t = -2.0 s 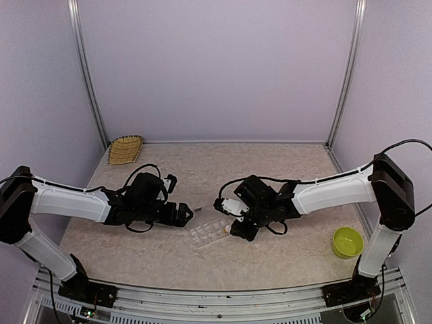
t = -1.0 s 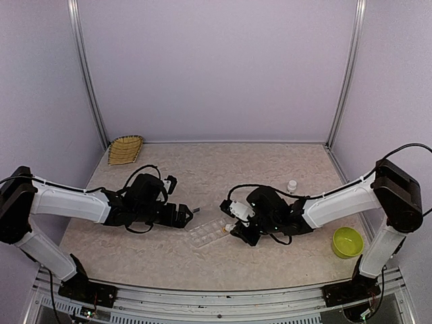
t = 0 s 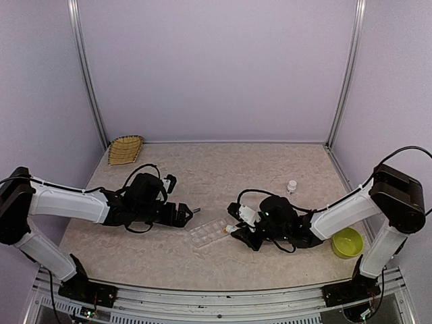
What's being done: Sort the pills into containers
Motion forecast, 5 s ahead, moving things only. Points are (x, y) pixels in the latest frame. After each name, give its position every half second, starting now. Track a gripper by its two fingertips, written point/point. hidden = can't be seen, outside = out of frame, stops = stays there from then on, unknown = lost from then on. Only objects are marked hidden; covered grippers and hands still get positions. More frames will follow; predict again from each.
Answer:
white pill bottle: (234, 229) (234, 222) (241, 208) (255, 200) (269, 201) (274, 202) (274, 203) (273, 204) (272, 204) (271, 205) (265, 210)
robot's left gripper: (169, 211)/(192, 215) (168, 211)/(191, 215) (166, 211)/(190, 214) (162, 208)/(186, 211) (157, 210)/(177, 212) (160, 218)/(176, 220) (164, 217)/(174, 219) (166, 217)/(176, 219) (168, 219)/(175, 220) (171, 214)/(177, 215) (192, 189)/(196, 191)
robot's right gripper: (232, 235)/(236, 229) (230, 228)/(234, 222) (237, 210)/(240, 203) (254, 205)/(254, 198) (270, 209)/(268, 200) (277, 208)/(274, 199) (276, 210)/(273, 202) (273, 212)/(271, 204) (273, 211)/(271, 203) (273, 211)/(271, 203) (266, 217)/(263, 209)

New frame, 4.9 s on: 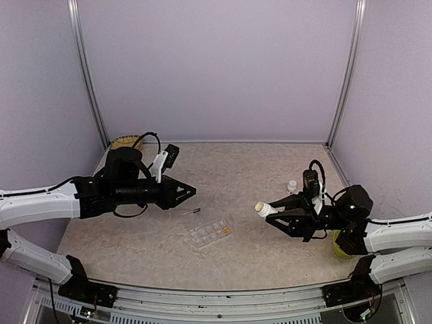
white pill bottle: (266, 211) (255, 208) (253, 205) (252, 205) (252, 205) (254, 202) (252, 204) (253, 203) stops
white bottle cap: hidden (223, 194) (237, 194) (244, 197) (245, 196) (246, 196) (246, 199) (246, 197) stops
robot's left gripper: (190, 189)/(194, 191) (218, 192)/(221, 195) (235, 192)/(237, 195) (241, 195)/(243, 198) (242, 193)/(245, 197) (242, 194)/(245, 197) (243, 196)/(245, 199) (242, 196)/(246, 199) (243, 191)/(246, 193) (244, 193)/(247, 196) (241, 191)/(248, 197)
robot's right gripper: (267, 217)/(264, 209) (255, 215)/(252, 207) (253, 212)/(251, 205) (251, 211)/(250, 204) (250, 211)/(249, 204) (253, 208)/(252, 201) (251, 211)/(249, 204) (251, 210)/(250, 203) stops

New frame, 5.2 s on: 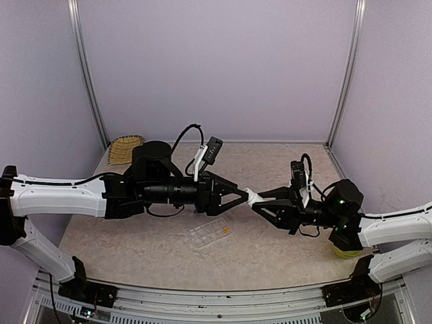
white pill bottle: (254, 199) (254, 196) (250, 192) (244, 191) (241, 193) (243, 192) (249, 185) (244, 189) (238, 198) (241, 195) (246, 192)
white bottle cap: (248, 194) (248, 191) (244, 188) (239, 187) (235, 190) (237, 188) (244, 180) (239, 184) (233, 194) (235, 191) (239, 189)
robot's left gripper: (237, 187)/(247, 196) (230, 180)/(242, 191) (235, 184)/(248, 193) (238, 184)/(252, 194) (239, 184)/(253, 194) (243, 180)/(256, 191) (239, 181)/(255, 190) (239, 183)/(256, 192) (240, 181)/(256, 190) (232, 178)/(250, 185) (233, 185)/(249, 189)
robot's right gripper: (253, 206)/(252, 200) (253, 203)/(253, 196) (248, 198)/(249, 192) (244, 198)/(246, 193) (239, 201)/(241, 195) (234, 205)/(235, 199) (250, 189)/(252, 184) (243, 194)/(246, 189) (231, 204)/(234, 198) (240, 198)/(242, 192) (242, 199)/(246, 193)

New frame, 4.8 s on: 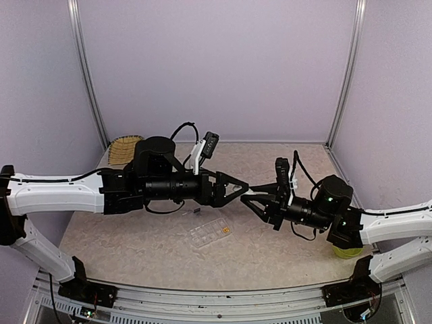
white pill bottle: (244, 192) (248, 192) (247, 192) (240, 193) (240, 197) (245, 195) (246, 199) stops
white bottle cap: (238, 188) (241, 189) (241, 188) (234, 189) (235, 192) (240, 191) (241, 195) stops
robot's left gripper: (229, 182)/(248, 187) (235, 187)/(249, 189) (238, 185)/(252, 187) (236, 186)/(250, 188) (235, 188)/(248, 190) (229, 187)/(241, 188) (234, 195)/(241, 195) (236, 195)/(239, 196) (238, 194)/(240, 196) (238, 195)/(238, 199) (237, 193)/(239, 204)
robot's right gripper: (242, 198)/(245, 192) (246, 197)/(249, 191) (243, 199)/(247, 193) (238, 200)/(242, 194) (230, 201)/(234, 194) (243, 198)/(247, 191) (242, 205)/(245, 197) (241, 207)/(245, 199) (243, 206)/(246, 199) stops

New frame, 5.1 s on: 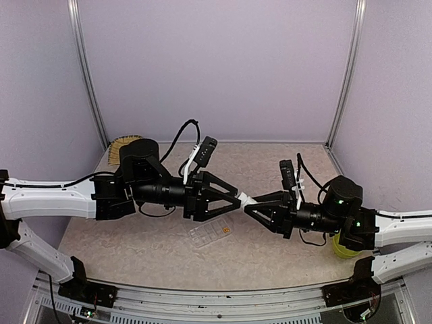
white pill bottle: (247, 202) (247, 204) (246, 204) (247, 204) (247, 204) (247, 203) (246, 204) (244, 205) (227, 194) (202, 187) (173, 192)
white bottle cap: (241, 198) (241, 200) (241, 200) (241, 200) (241, 199) (241, 199) (241, 199) (239, 199) (224, 189) (201, 181) hidden
robot's left gripper: (237, 192)/(240, 204) (233, 190)/(240, 195) (240, 196)/(243, 199) (241, 196)/(244, 199) (237, 189)/(243, 194) (238, 192)/(244, 197) (239, 195)/(243, 198) (237, 192)/(240, 195) (227, 187)/(232, 189) (194, 177)/(200, 177) (166, 186)/(173, 186)
robot's right gripper: (246, 208)/(248, 203) (244, 210)/(246, 204) (242, 209)/(245, 203) (244, 210)/(246, 204) (244, 208)/(246, 202) (244, 207)/(247, 201) (244, 207)/(246, 202) (242, 211)/(249, 198) (242, 212)/(251, 198) (250, 204)/(262, 192) (251, 206)/(264, 195)

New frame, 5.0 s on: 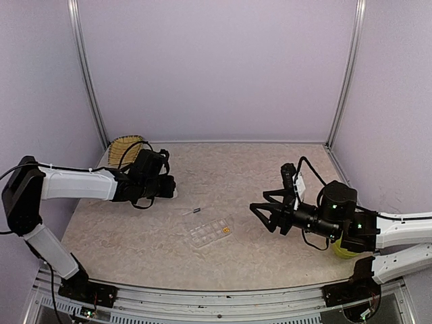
white pill bottle: (173, 192) hidden hidden hidden (155, 184) hidden hidden (155, 184) stops
robot's left gripper: (167, 185)/(174, 185) (155, 185)/(161, 185) (150, 179)/(156, 179) (148, 180)/(157, 180) (142, 173)/(163, 172) (157, 168)/(182, 168) (173, 191)/(198, 193) (183, 219)/(207, 226) (188, 224)/(212, 232) stops
robot's right gripper: (251, 205)/(264, 194) (253, 208)/(265, 197) (253, 209)/(266, 199) (256, 208)/(269, 198) (264, 201)/(279, 194) (288, 186)/(304, 186) (288, 187)/(304, 188) (284, 185)/(299, 186) (282, 186)/(297, 186) (283, 186)/(298, 186) (287, 186)/(297, 186)

